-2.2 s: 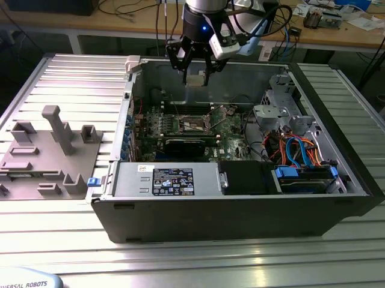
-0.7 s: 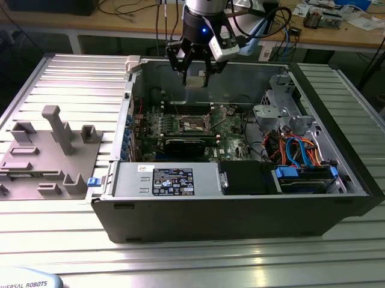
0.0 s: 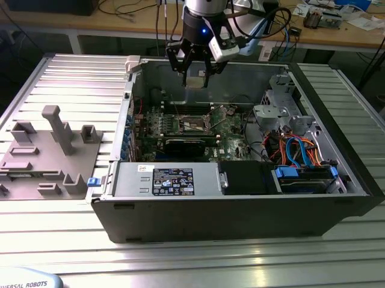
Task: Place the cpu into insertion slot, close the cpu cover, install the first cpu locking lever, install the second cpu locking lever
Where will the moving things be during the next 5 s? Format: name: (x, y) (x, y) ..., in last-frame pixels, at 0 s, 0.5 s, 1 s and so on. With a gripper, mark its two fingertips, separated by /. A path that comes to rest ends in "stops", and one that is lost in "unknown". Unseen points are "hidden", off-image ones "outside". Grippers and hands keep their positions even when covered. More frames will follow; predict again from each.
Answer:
square silver CPU: (195, 83) (195, 83) (195, 84) (195, 86) (195, 87) (195, 88) (196, 90) (197, 91) stops
gripper: (204, 86)/(186, 85) (204, 86)/(186, 85) (203, 87)/(186, 86) (203, 88)/(185, 87) (203, 90)/(186, 89) (204, 91)/(186, 90) (205, 94)/(187, 93) stops

